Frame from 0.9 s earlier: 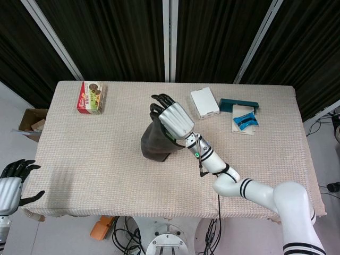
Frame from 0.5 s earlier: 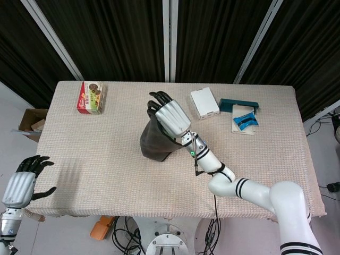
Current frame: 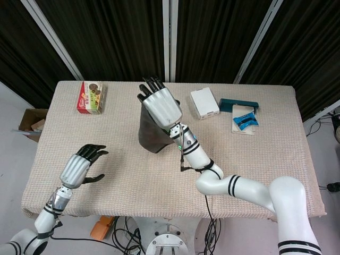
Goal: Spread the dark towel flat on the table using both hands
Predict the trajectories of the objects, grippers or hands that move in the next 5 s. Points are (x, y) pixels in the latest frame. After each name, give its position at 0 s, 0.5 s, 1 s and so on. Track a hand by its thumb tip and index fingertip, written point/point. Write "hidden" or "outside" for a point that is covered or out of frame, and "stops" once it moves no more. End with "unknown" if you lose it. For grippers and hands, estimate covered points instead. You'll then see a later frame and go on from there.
dark grey and green towel: (156, 127) (142, 125) (134, 126) (133, 125) (132, 125) (132, 128) (130, 127) (130, 130) (134, 108) (140, 123) (148, 149)
left robot hand: (104, 175)/(108, 152) (115, 172)/(116, 144) (125, 156)/(118, 130) (128, 151)/(123, 129) (129, 149)/(125, 130) (129, 149)/(124, 130) (119, 147)/(115, 131) (111, 149)/(111, 130) (97, 117)/(98, 104) (108, 136)/(111, 125) (121, 169)/(125, 158)
right robot hand: (144, 105)/(139, 98) (125, 107)/(119, 100) (112, 105)/(108, 97) (109, 104)/(104, 97) (107, 105)/(103, 97) (109, 104)/(105, 96) (116, 105)/(112, 96) (133, 105)/(129, 97) (159, 83)/(159, 73) (174, 107)/(171, 98) (181, 140)/(176, 131)

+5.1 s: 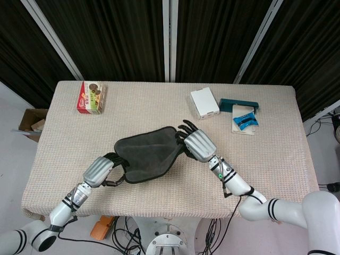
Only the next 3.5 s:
dark grey and green towel: (150, 154) (152, 160) (154, 161) (154, 161) (154, 161) (155, 161) (155, 160) (156, 158)
left robot hand: (124, 176)/(128, 165) (123, 197)/(129, 174) (120, 192)/(126, 170) (115, 185)/(121, 163) (111, 184)/(117, 162) (110, 185)/(115, 163) (109, 185)/(114, 163) (107, 184)/(112, 162)
right robot hand: (182, 147)/(176, 138) (185, 162)/(180, 155) (193, 162)/(181, 148) (193, 141)/(185, 128) (174, 128)/(170, 120) (173, 130)/(169, 119) (170, 126)/(166, 114) (165, 122)/(160, 109)

